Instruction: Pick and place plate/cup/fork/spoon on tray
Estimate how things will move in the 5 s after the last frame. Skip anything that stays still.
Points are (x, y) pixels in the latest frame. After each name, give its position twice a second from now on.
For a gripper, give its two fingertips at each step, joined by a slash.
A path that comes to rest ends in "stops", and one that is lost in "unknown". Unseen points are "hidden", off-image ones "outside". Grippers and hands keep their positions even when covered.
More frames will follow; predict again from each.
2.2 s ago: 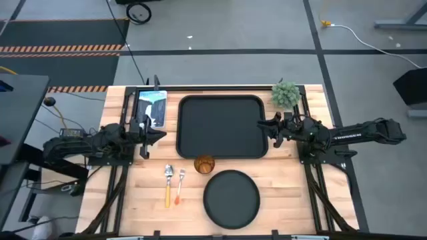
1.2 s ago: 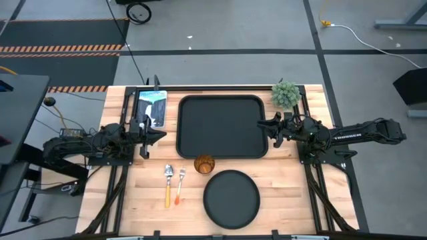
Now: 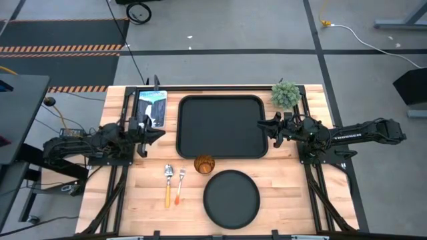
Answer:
amber cup: (204, 165) (204, 165) (204, 165) (204, 165) (204, 165) (204, 165) (204, 164) (204, 164) (204, 163) (204, 162) (219, 138)
robot's left gripper: (165, 132)/(165, 132) (165, 131)/(165, 131) (170, 133)/(170, 133) (180, 136)/(180, 139) (188, 148)/(188, 150) (197, 152)/(197, 158) (201, 151)/(203, 158) (201, 150)/(203, 156) (199, 152)/(200, 154) (201, 153)/(201, 154) (216, 129)/(216, 129)
robot's right gripper: (258, 125)/(259, 122) (259, 124)/(259, 120) (259, 128)/(259, 125) (255, 132)/(256, 127) (255, 136)/(256, 131) stops

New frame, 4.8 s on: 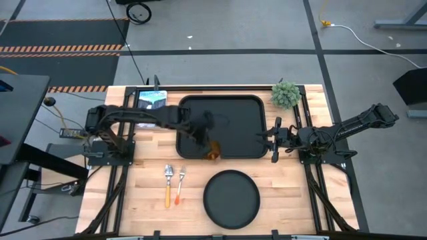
amber cup: (211, 150) (225, 126) (230, 111) (233, 110) (232, 109) (237, 109) (241, 109) (245, 107) (247, 105) stops
robot's left gripper: (209, 140)/(209, 140) (226, 112)/(227, 113) (227, 102)/(227, 103) (229, 97)/(231, 100) (215, 108)/(216, 112) (224, 114)/(225, 117) (233, 111)/(234, 113) (239, 112)/(240, 113) (241, 112)/(242, 114) (241, 104)/(242, 105) (228, 130)/(229, 131)

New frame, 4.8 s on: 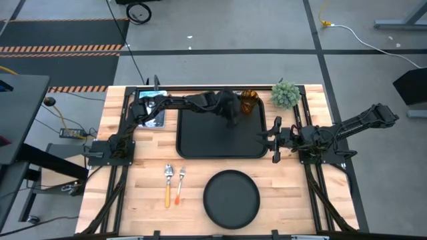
round black plate: (232, 199) (232, 199) (232, 199) (232, 199) (232, 199) (232, 199) (226, 202) (222, 204) (226, 189) (228, 154) (230, 130)
robot's left gripper: (238, 116)/(238, 117) (217, 145)/(217, 146) (202, 167)/(201, 169) (192, 175)/(192, 175) (210, 173)/(212, 178) (210, 174)/(213, 180) (211, 177)/(212, 180) (212, 177)/(212, 177) (217, 164)/(217, 164) (213, 123)/(213, 123) (213, 114)/(213, 114)

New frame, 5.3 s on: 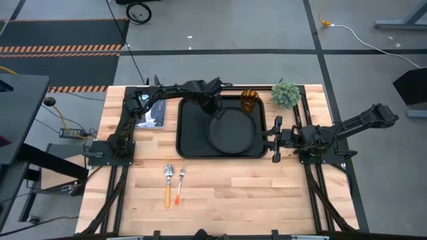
robot's left gripper: (215, 115)/(216, 115) (215, 115)/(217, 117) (205, 129)/(208, 133) (200, 154)/(202, 159) (188, 160)/(190, 164) (175, 162)/(175, 162) (179, 174)/(182, 175) (178, 178)/(184, 181) (178, 182)/(184, 185) (178, 182)/(179, 183) (182, 183)/(182, 183)

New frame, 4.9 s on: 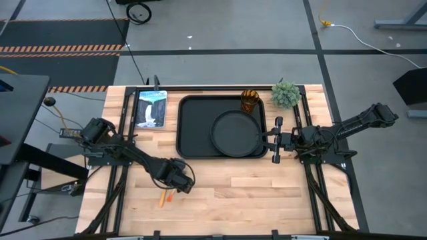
fork with orange handle: (177, 185) (190, 172) (194, 140) stops
robot's left gripper: (179, 183)/(179, 183) (195, 167)/(195, 168) (197, 135)/(197, 135) (197, 131)/(198, 131) (196, 134)/(200, 135) (200, 126)/(202, 130) (205, 119)/(207, 122) (206, 118)/(207, 120) (204, 119)/(204, 121) (201, 118)/(201, 120) (199, 122)/(199, 124)

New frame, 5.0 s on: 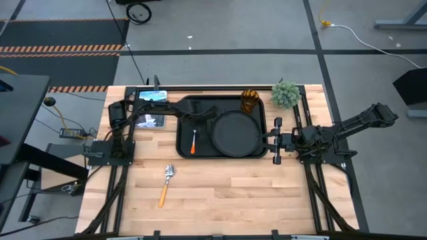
spoon with yellow handle: (165, 185) (165, 185) (165, 185) (165, 185) (164, 185) (166, 179) (174, 164) (182, 149) (187, 137) (188, 128) (188, 130)
robot's left gripper: (199, 122)/(199, 124) (178, 158)/(178, 160) (163, 167)/(163, 167) (159, 179)/(165, 183) (161, 184)/(167, 187) (162, 184)/(166, 187) (163, 184)/(164, 185) (181, 161)/(183, 162) (190, 129)/(192, 130) stops

